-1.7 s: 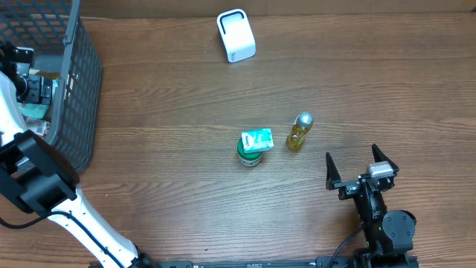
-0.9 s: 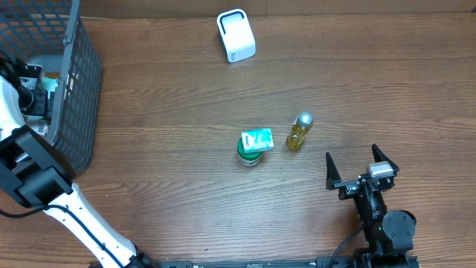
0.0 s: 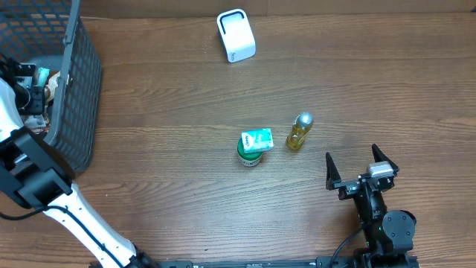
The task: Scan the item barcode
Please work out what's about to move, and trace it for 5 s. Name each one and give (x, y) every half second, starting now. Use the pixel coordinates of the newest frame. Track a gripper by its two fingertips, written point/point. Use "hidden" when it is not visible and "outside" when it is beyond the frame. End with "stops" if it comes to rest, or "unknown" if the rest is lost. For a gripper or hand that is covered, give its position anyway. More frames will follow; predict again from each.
tan snack bag: (41, 103) (15, 75) (59, 55) (140, 74) (173, 112) (171, 130) (169, 136) stops
light teal wrapped packet: (39, 85) hidden (86, 22) (128, 49) (171, 91) (173, 113) (174, 120) stops
robot's left gripper: (33, 106)/(43, 106) outside (41, 46)/(52, 45) (144, 85)/(152, 85) (165, 119)/(171, 119) (158, 130)/(176, 131) (144, 116)/(181, 117) (73, 58)/(121, 50) outside/(16, 68) outside outside/(5, 76)

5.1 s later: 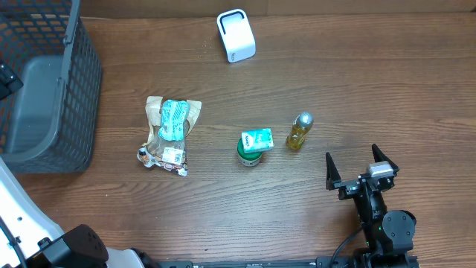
robot's right gripper: (330, 155)/(370, 146) (330, 155)/(370, 146) (330, 155)/(370, 146) (330, 155)/(370, 146) (330, 155)/(370, 146) (330, 155)/(370, 146) (330, 155)/(370, 146) (330, 155)/(370, 146) (324, 156)/(364, 143) (346, 143)/(392, 132) (324, 117)/(363, 108)

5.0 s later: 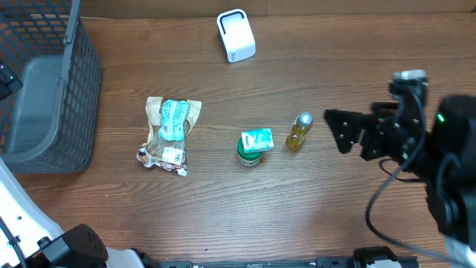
robot's right gripper: (324, 117)/(363, 108) (288, 129)/(308, 124) (246, 154)/(272, 149) (229, 159)/(266, 155) (239, 154)/(260, 153) (247, 148)/(266, 151) (254, 142)/(270, 152) (251, 138)/(265, 153) (252, 142)/(263, 156) (257, 149)/(259, 151) (250, 138)/(251, 138)

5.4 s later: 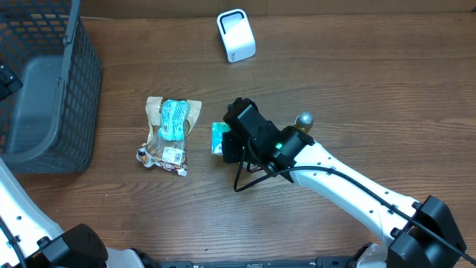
small teal tissue pack: (222, 138) (203, 166) (213, 176) stops
robot's right gripper: (229, 144)/(229, 144) (212, 162)/(213, 161) (208, 161)/(209, 160) (216, 164)/(217, 163) (231, 154)/(233, 153) (247, 160)/(250, 158) (228, 153)/(237, 148) (236, 126)/(273, 125) (244, 131)/(278, 143) (244, 134)/(276, 149) (241, 138)/(273, 152)

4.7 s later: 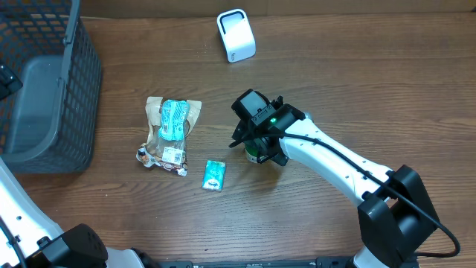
green-lidded jar: (257, 148) (257, 148) (257, 148) (257, 148) (257, 148) (257, 148) (257, 148) hidden hidden (258, 136) (259, 135)
robot's right gripper: (245, 135)/(276, 151) (240, 137)/(272, 152) (240, 134)/(271, 149) (239, 134)/(270, 149) (240, 135)/(271, 150) (245, 142)/(270, 154) (250, 147)/(271, 154) (251, 144)/(271, 139) (245, 143)/(276, 131) (231, 128)/(266, 116) (207, 166)/(238, 154)

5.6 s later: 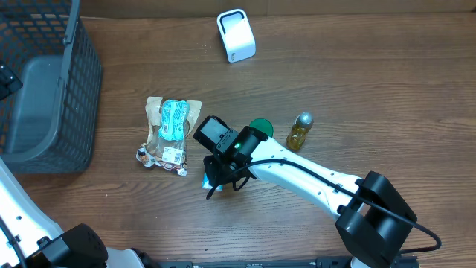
robot's right gripper: (219, 175)/(220, 175) (226, 183)/(226, 183) (229, 187)/(229, 187) (222, 191)/(222, 191) (229, 173)/(229, 173) (208, 178)/(223, 168) (212, 179)/(227, 168) (225, 186)/(236, 178) (236, 190)/(239, 187) (234, 182)/(236, 180) (212, 176)/(216, 174)

